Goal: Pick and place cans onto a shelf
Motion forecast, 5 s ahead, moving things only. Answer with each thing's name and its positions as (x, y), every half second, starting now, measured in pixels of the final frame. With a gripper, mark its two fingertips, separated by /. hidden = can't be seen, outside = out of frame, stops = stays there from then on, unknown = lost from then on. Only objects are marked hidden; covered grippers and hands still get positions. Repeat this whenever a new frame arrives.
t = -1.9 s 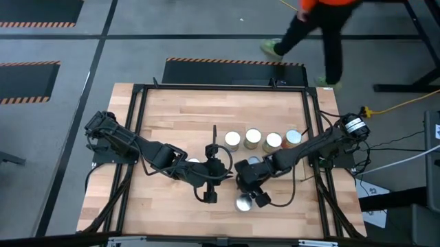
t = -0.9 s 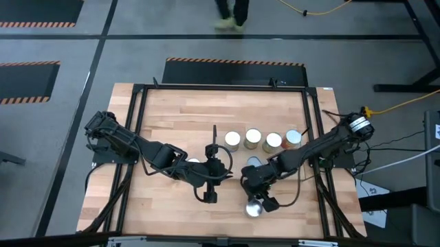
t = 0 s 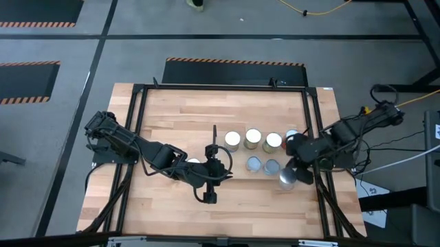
tin can with colorful label: (287, 179) (291, 165) stops
robot's left gripper: (233, 174)/(233, 176) (233, 174)/(233, 176) (233, 174)/(233, 176) (233, 174)/(233, 176) (233, 174)/(233, 176) (233, 174)/(233, 176) (233, 174)/(233, 176) (233, 174)/(233, 176) (233, 171)/(233, 179) (222, 161)/(222, 168) (221, 160)/(221, 168)
robot's right gripper: (287, 167)/(287, 167) (294, 154)/(294, 154) (293, 155)/(293, 155) (292, 155)/(292, 155) (292, 156)/(292, 154) (292, 156)/(292, 154) (290, 157)/(290, 156) (287, 158)/(287, 157) stops

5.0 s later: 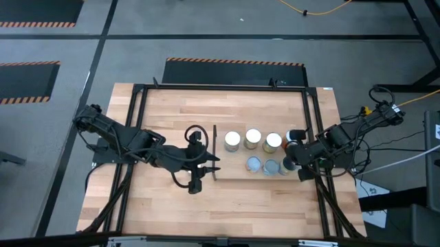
robot's right gripper: (287, 160)/(287, 159) (285, 155)/(285, 154) (284, 153)/(284, 151) (286, 155)/(286, 153) (288, 157)/(287, 148) (287, 159)/(286, 150) (286, 160)/(285, 151) (287, 158)/(287, 155) (290, 156)/(290, 156) (294, 155)/(294, 154) (298, 154)/(298, 154)

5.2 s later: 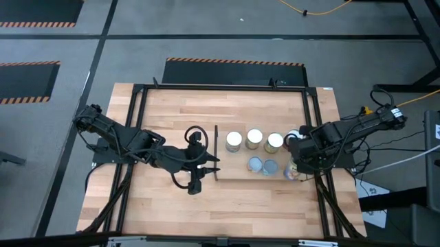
tin can with colorful label: (293, 169) (292, 167) (292, 167) (292, 167) (292, 170) (291, 188) (286, 227) (274, 235) (264, 231) (254, 228) (244, 224)
robot's right gripper: (297, 154)/(297, 154) (297, 154)/(297, 154) (297, 152)/(297, 152) (297, 152)/(297, 151) (297, 156)/(297, 153) (296, 155)/(297, 152) (294, 158)/(295, 155) (292, 188)/(291, 185) (290, 200)/(289, 196) (280, 213)/(279, 209) (274, 210)/(273, 206)

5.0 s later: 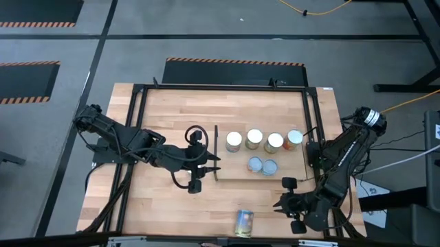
tin can with colorful label: (244, 224) (231, 223) (220, 222) (214, 222) (221, 222) (228, 222) (234, 223) (238, 224) (232, 219) (225, 212) (225, 213)
robot's left gripper: (221, 160)/(221, 168) (216, 188)/(216, 196) (205, 223)/(205, 230) (202, 232)/(203, 238) (206, 228)/(207, 235) (208, 231)/(209, 238) (209, 231)/(210, 238) (210, 230)/(211, 236) (211, 230)/(211, 237) (211, 229)/(212, 236) (217, 223)/(218, 229)
robot's right gripper: (274, 210)/(273, 206) (262, 206)/(262, 202) (244, 200)/(243, 196) (232, 197)/(232, 193) (227, 193)/(227, 190) (228, 198)/(227, 195) (232, 199)/(231, 197) (241, 211)/(241, 210) (234, 207)/(234, 207) (232, 201)/(232, 200) (236, 205)/(236, 204)

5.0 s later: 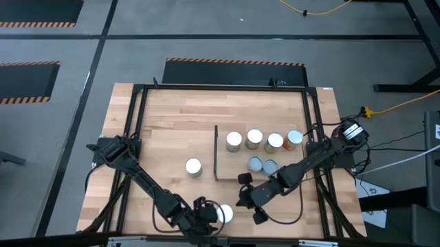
tin can with colorful label: (225, 213) (226, 212) (227, 212) (228, 212) (228, 212) (228, 212) (228, 212) (230, 213) (231, 214) (245, 210) (267, 201)
robot's right gripper: (236, 205)/(236, 204) (237, 209)/(237, 208) (240, 207)/(240, 206) (241, 207)/(240, 206) (239, 210)/(238, 202) (231, 207)/(231, 200) (231, 208)/(231, 201) (230, 208)/(230, 202) (231, 207)/(231, 206) (237, 207)/(237, 207) (263, 203)/(263, 203)

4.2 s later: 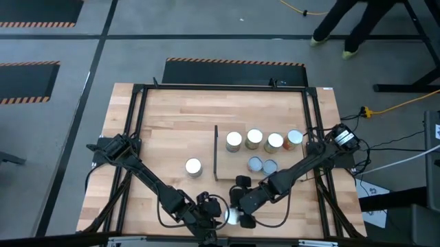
tin can with colorful label: (232, 215) (254, 206) (276, 198) (295, 187) (296, 174) (295, 172) (293, 169) stops
robot's left gripper: (221, 217)/(222, 223) (221, 216)/(222, 223) (221, 216)/(222, 223) (221, 216)/(222, 223) (221, 216)/(222, 223) (221, 216)/(222, 223) (221, 216)/(222, 223) (221, 216)/(222, 222) (232, 216)/(232, 223) (231, 199)/(231, 206) (204, 174)/(204, 182)
robot's right gripper: (232, 207)/(232, 207) (245, 205)/(245, 205) (276, 198)/(276, 198) (292, 179)/(292, 179) (294, 161)/(294, 161) (293, 158)/(293, 157) (294, 158)/(294, 157) (295, 158)/(295, 156) (293, 158)/(292, 156) (283, 178)/(283, 176) (277, 187)/(276, 186)

